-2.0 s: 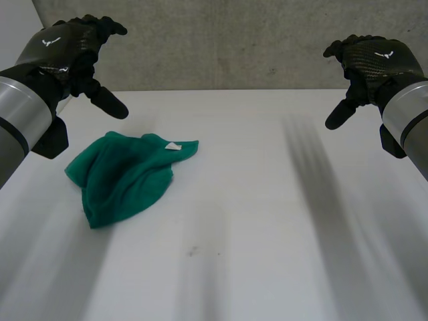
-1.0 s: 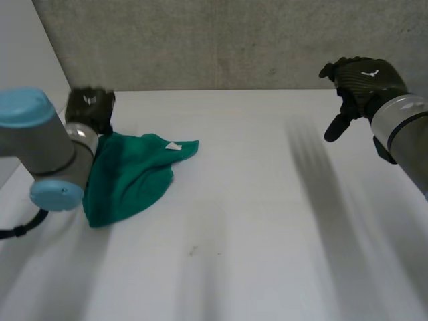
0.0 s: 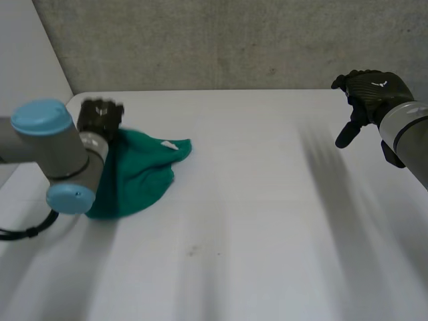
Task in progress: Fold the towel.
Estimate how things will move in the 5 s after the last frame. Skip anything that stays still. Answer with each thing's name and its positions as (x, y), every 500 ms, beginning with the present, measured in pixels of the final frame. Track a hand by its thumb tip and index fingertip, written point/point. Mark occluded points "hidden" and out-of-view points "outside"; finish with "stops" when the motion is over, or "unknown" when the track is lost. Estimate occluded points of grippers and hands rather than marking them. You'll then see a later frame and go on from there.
green towel: (126, 171) (196, 203) (209, 209) (209, 209) (206, 81) (219, 175) (215, 181) (212, 187) (220, 202) (221, 64) (219, 138)
left hand: (116, 138)/(122, 110) (245, 226)/(264, 194) (183, 182)/(196, 133) (129, 191)/(142, 153) (104, 52)/(110, 32) (131, 187)/(136, 162) (141, 181)/(148, 156) (151, 175)/(160, 150) (111, 200)/(121, 175) outside (108, 187)/(110, 164)
right hand: (338, 146)/(332, 87) (356, 125)/(351, 62) (327, 186)/(300, 130) (261, 231)/(237, 179) (284, 51)/(275, 27) (302, 167)/(288, 137) (305, 177)/(289, 146) (309, 187)/(290, 155) (335, 214)/(313, 192) outside (324, 193)/(306, 162)

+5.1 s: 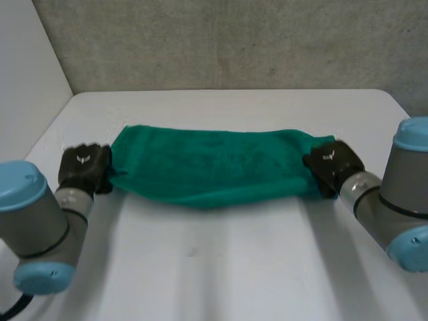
green towel: (218, 166) (235, 208) (224, 10) (226, 127) (235, 182) (235, 182) (230, 189) (221, 201) (205, 41) (207, 60) (213, 140)
left hand: (108, 187)/(110, 164) (98, 231)/(104, 208) outside (108, 193)/(110, 169) (104, 198)/(106, 175) (103, 198)/(106, 175) (104, 192)/(108, 169) (107, 181)/(113, 159) outside (80, 82)/(81, 62) (100, 167)/(104, 132)
right hand: (324, 193)/(306, 162) (362, 239)/(337, 217) outside (340, 215)/(320, 185) (351, 211)/(327, 168) (357, 216)/(331, 183) (362, 209)/(337, 182) (362, 185)/(339, 163) outside (346, 128)/(334, 101) (342, 176)/(324, 145)

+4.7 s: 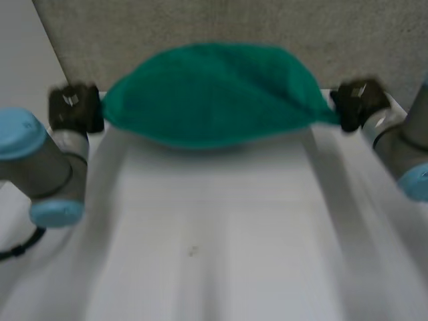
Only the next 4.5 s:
green towel: (215, 97) (211, 169) stops
left hand: (101, 124)/(100, 101) (100, 196)/(106, 152) (101, 200)/(106, 156) (98, 201)/(104, 157) (96, 201)/(102, 156) (96, 203)/(102, 158) (97, 205)/(103, 160) (97, 209)/(105, 164) (98, 215)/(107, 172) (99, 222)/(109, 179)
right hand: (346, 128)/(334, 101) (339, 208)/(317, 175) (352, 202)/(330, 165) (351, 208)/(327, 172) (347, 212)/(326, 175) (350, 202)/(331, 171) (351, 193)/(332, 168) (350, 189)/(333, 165) (353, 183)/(338, 161) (355, 176)/(344, 157)

